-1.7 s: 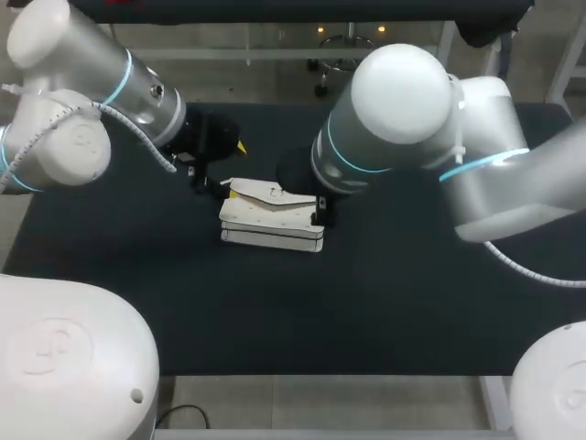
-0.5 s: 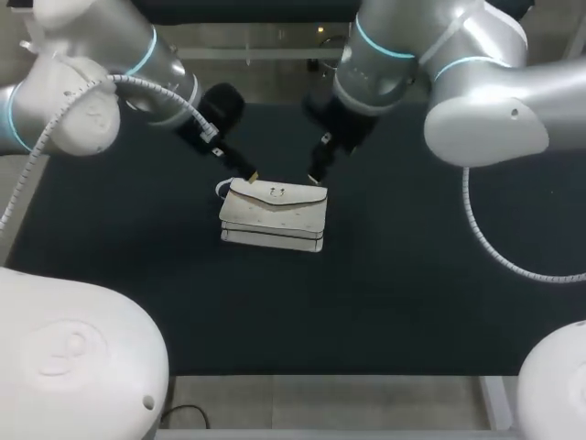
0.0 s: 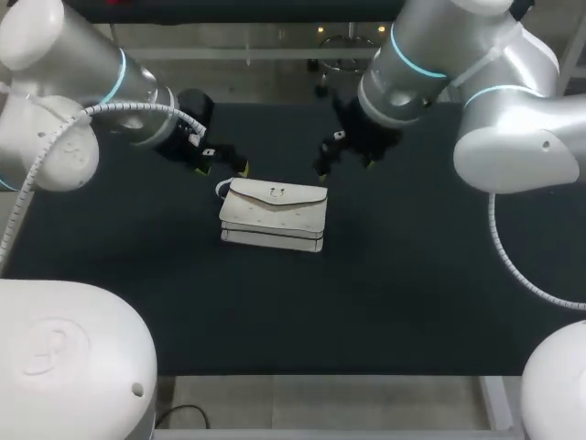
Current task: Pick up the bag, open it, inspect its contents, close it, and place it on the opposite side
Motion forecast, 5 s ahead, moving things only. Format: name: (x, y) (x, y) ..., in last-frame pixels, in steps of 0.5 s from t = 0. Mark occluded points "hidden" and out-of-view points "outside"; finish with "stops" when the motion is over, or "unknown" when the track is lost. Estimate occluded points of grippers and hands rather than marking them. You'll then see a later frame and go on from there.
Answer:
robot's left gripper: (224, 167) (221, 168) (219, 165) (217, 170) (222, 178) (226, 184) (231, 186) (232, 188) stops
robot's right gripper: (346, 167) (354, 172) (352, 166) (353, 163) (346, 185) (339, 197) (332, 198) (326, 199) (321, 204) stops

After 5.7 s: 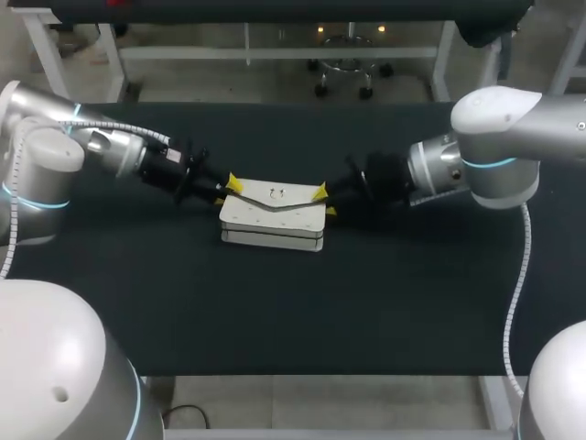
small white handbag: (273, 214) (273, 214) (272, 214) (271, 214) (274, 212) (285, 209) (295, 207) (329, 192) (368, 178) (404, 168) (425, 163)
robot's left gripper: (231, 192) (218, 186) (204, 184) (200, 184) (196, 184) (178, 178) (179, 173) (153, 158) (137, 148) (126, 143) (122, 134)
robot's right gripper: (321, 204) (330, 206) (326, 214) (322, 217) (322, 217) (344, 205) (344, 204) (378, 188) (416, 171) (451, 161) (472, 157)

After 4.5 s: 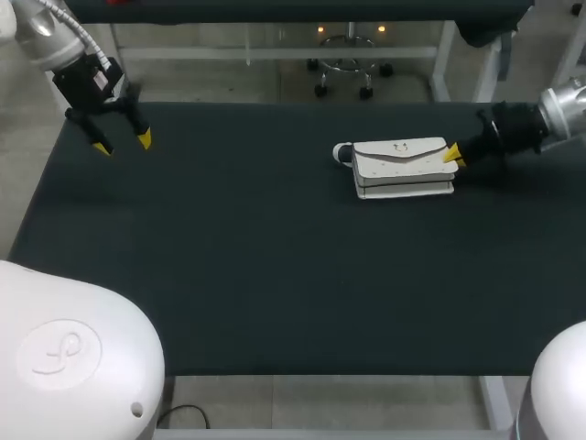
small white handbag: (404, 168) (425, 163) (426, 163) (456, 151) (481, 141) (502, 135) (512, 131) stops
robot's left gripper: (126, 143) (122, 134) (117, 134) (101, 131) stops
robot's right gripper: (451, 161) (472, 157) (474, 157) (508, 145) (533, 132) (552, 131) (560, 128) (564, 126) (572, 121) (581, 104) (575, 100)

